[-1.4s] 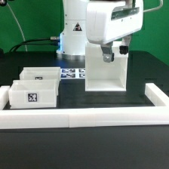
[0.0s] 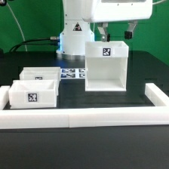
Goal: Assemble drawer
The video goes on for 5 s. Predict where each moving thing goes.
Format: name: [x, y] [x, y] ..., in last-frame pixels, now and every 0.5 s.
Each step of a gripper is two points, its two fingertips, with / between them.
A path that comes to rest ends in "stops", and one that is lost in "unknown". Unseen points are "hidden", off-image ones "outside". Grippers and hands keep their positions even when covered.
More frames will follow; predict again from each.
white drawer cabinet: [106, 66] [106, 66] [106, 66] [106, 66] [106, 66] [106, 66] [106, 66] [105, 66] [106, 69] [106, 74] [109, 80]
robot gripper: [108, 42]/[127, 39] [109, 43]/[130, 41] [110, 44]/[132, 42] [110, 46]/[134, 45] [110, 47]/[134, 46] [113, 50]/[135, 49] [123, 50]/[126, 49] [123, 50]/[125, 49] [124, 52]/[127, 52] [126, 55]/[129, 55] [130, 61]/[134, 60]

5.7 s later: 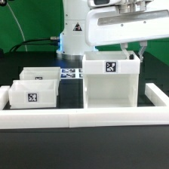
white drawer cabinet: [110, 82] [110, 81] [116, 80] [120, 79] [128, 77] [132, 79] [135, 82] [138, 83] stops
robot gripper: [133, 63]/[137, 62] [134, 62]/[137, 62] [137, 63]/[140, 64] [137, 63]/[139, 64] [141, 63]/[143, 64] [144, 66]/[146, 67] [148, 70]/[150, 72] [150, 72]/[152, 74] [150, 72]/[155, 75] [148, 69]/[160, 76] [137, 58]/[155, 61]

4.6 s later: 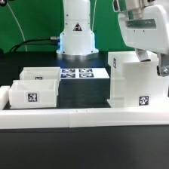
robot gripper: [147, 69]/[161, 76] [134, 56]/[153, 58] [122, 49]/[149, 46] [95, 50]/[128, 46] [89, 51]/[121, 46] [61, 58]/[93, 54] [49, 64]/[81, 61] [43, 70]/[74, 67] [41, 80]/[70, 77] [42, 90]/[70, 89] [43, 95]/[69, 94]

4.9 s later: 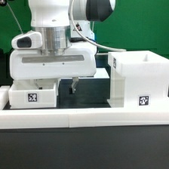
white drawer with knob: [34, 93] [34, 93] [34, 93] [36, 91] [41, 85] [44, 85] [51, 90] [57, 91] [70, 93] [73, 93] [79, 93]
robot gripper: [43, 95]/[70, 94] [47, 95]/[65, 94] [51, 95]/[60, 95] [57, 92]/[60, 92] [63, 86]/[66, 86] [64, 84]/[67, 84] [67, 87]/[69, 86] [65, 89]/[67, 88] [68, 90]/[68, 88] [69, 90]/[70, 88] [75, 90]/[75, 88]

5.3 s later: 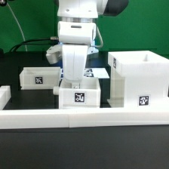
white drawer with knob: [79, 93] [84, 94] [90, 95] [88, 96] [97, 97] [97, 97] [101, 98] [100, 99] [101, 99] stops
robot gripper: [76, 90]/[76, 88] [81, 92]/[81, 90] [85, 93]/[85, 91] [84, 93]/[84, 91] [91, 95]/[90, 93] [90, 95]/[90, 93] [92, 96]/[92, 94] [92, 96]/[91, 94] [92, 96]/[92, 94] [93, 96]/[92, 94] [94, 96]/[94, 94]

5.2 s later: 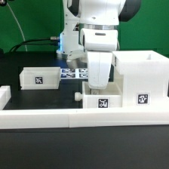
white drawer with knob: [102, 98] [103, 98] [103, 99] [104, 99] [104, 98] [104, 98] [101, 99] [100, 99] [100, 99] [96, 100] [90, 101]
robot gripper: [95, 96]/[94, 94] [96, 96]/[95, 95] [95, 97]/[95, 95] [95, 97]/[95, 95] [96, 96]/[95, 95] [96, 95]/[96, 94] [94, 96]/[94, 94] [95, 96]/[95, 94] [94, 96]/[94, 94] [89, 98]/[89, 96] [84, 99]/[84, 97]

